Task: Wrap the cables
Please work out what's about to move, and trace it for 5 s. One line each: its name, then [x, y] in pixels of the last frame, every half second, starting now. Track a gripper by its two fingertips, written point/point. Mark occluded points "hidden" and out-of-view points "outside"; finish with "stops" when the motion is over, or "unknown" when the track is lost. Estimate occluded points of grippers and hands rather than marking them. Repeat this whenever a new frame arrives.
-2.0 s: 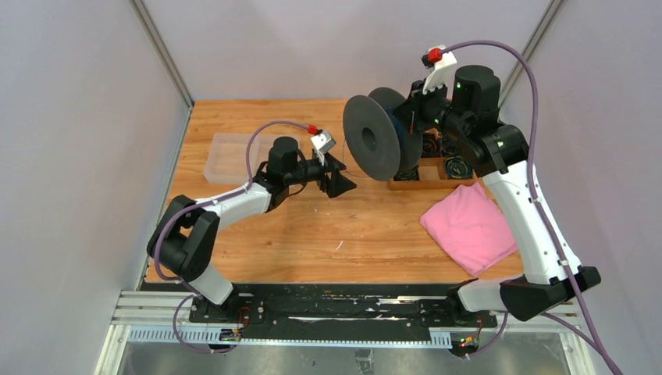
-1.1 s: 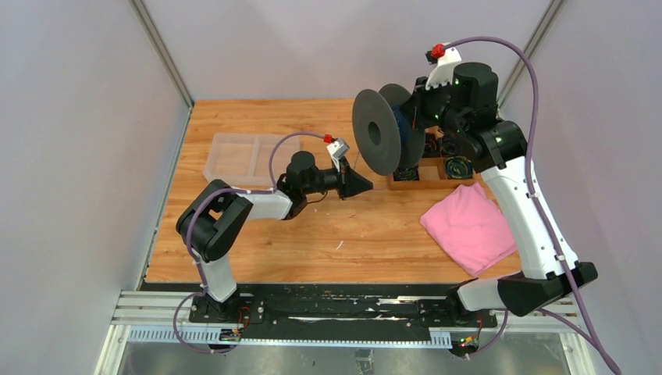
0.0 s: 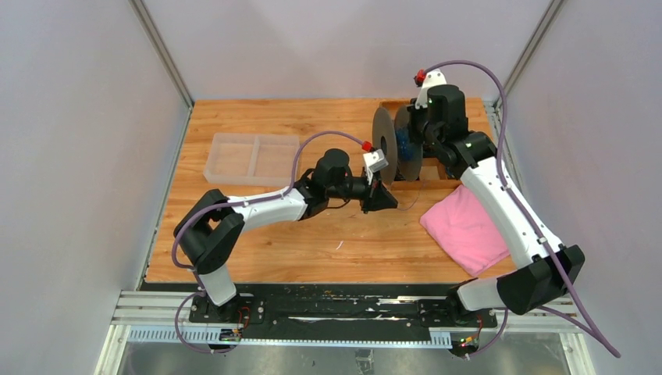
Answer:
dark grey spool with blue cable: [397, 144] [399, 152] [401, 161] [402, 167] [399, 170] [397, 174] [394, 174] [388, 166] [386, 155] [387, 144] [392, 141]
robot's left gripper: [398, 206]/[398, 206] [399, 195]/[399, 196] [394, 195]/[395, 196] [395, 203]/[395, 204] [393, 204]/[393, 205] [367, 165]/[368, 165] [351, 152]/[352, 152] [345, 159]/[346, 160] [340, 169]/[341, 170] [352, 172]/[352, 172] [371, 187]/[371, 187]
robot's right gripper: [411, 124]/[411, 124] [405, 133]/[405, 133] [403, 141]/[404, 140] [402, 143]/[402, 143] [400, 144]/[400, 144] [401, 153]/[401, 153] [400, 155]/[400, 155] [392, 143]/[392, 143] [395, 128]/[396, 128] [397, 123]/[397, 123] [408, 118]/[408, 118]

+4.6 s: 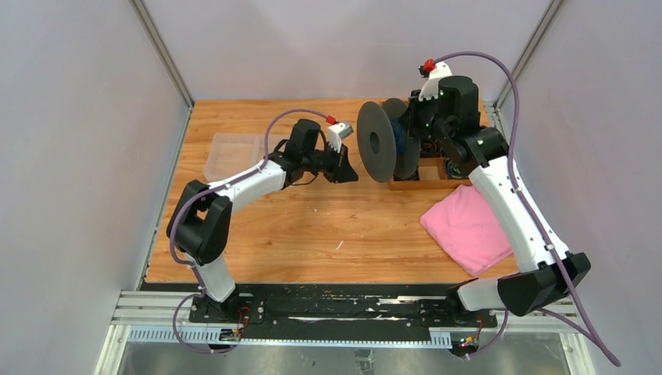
dark grey spool with blue cable: [388, 140] [394, 142] [400, 143] [403, 146] [404, 149] [404, 152] [404, 156] [404, 160] [404, 162] [400, 161] [387, 160]
robot's left gripper: [358, 178]/[358, 178] [376, 191]/[376, 191] [391, 193]/[391, 193] [395, 194]/[396, 195] [397, 194]/[398, 195] [400, 193]/[400, 193] [402, 189]/[403, 189] [402, 186]/[402, 186] [402, 169]/[403, 169] [385, 164]/[389, 168] [332, 138]/[341, 143]
robot's right gripper: [400, 119]/[401, 119] [410, 119]/[411, 119] [415, 124]/[415, 124] [415, 128]/[415, 128] [414, 132]/[415, 132] [414, 134]/[414, 133] [414, 137]/[414, 137] [411, 137]/[411, 136] [409, 143]/[409, 143] [408, 142]/[409, 142] [392, 140]/[392, 140]

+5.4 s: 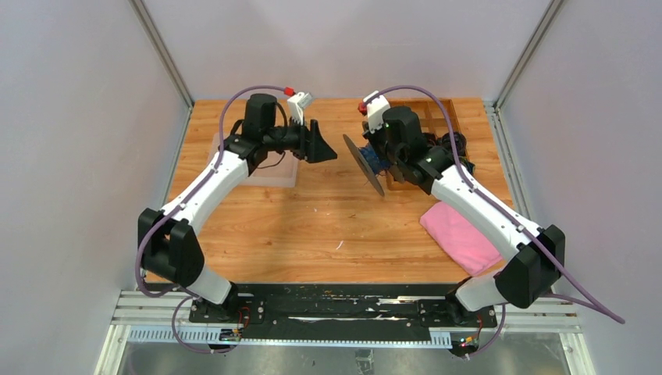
dark grey spool with blue cable: [374, 160] [374, 158] [373, 157] [372, 153] [371, 151] [373, 150] [377, 153] [375, 161] [362, 170] [349, 179] [339, 191]
robot's left gripper: [327, 150]/[337, 155] [322, 164]/[332, 171] [330, 143]/[341, 146] [325, 179]/[333, 187] [348, 185]/[349, 188] [358, 187]/[358, 188] [358, 199]/[359, 203] [356, 175]/[359, 182] [305, 167]/[313, 170] [265, 150]/[275, 150] [262, 148]/[273, 149]
robot's right gripper: [376, 138]/[377, 138] [378, 133]/[378, 133] [377, 137]/[377, 137] [380, 134]/[381, 134] [380, 130]/[381, 130] [381, 130]/[381, 130] [386, 129]/[386, 129] [380, 137]/[380, 137] [358, 151]/[358, 150] [335, 168]/[335, 168] [320, 192]/[320, 191]

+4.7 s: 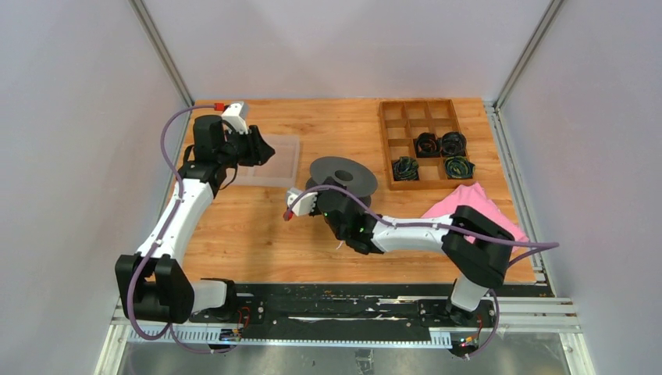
dark grey spool with blue cable: [342, 184] [337, 196] [337, 199] [340, 202] [342, 206] [342, 210] stops
robot's left gripper: [264, 149]/[274, 150] [262, 150]/[273, 151] [262, 151]/[274, 152] [262, 151]/[274, 152] [262, 152]/[274, 152] [259, 147]/[275, 149] [260, 148]/[276, 150] [259, 148]/[278, 150] [244, 141]/[271, 148] [234, 139]/[263, 146] [223, 146]/[254, 154]
robot's right gripper: [327, 178]/[327, 178] [320, 194]/[320, 193] [322, 203]/[322, 196] [330, 214]/[330, 204] [334, 228]/[334, 214] [333, 242]/[334, 222] [329, 244]/[330, 223] [330, 251]/[331, 228] [373, 166]/[391, 148] [423, 135]/[450, 126] [438, 147]/[467, 142]

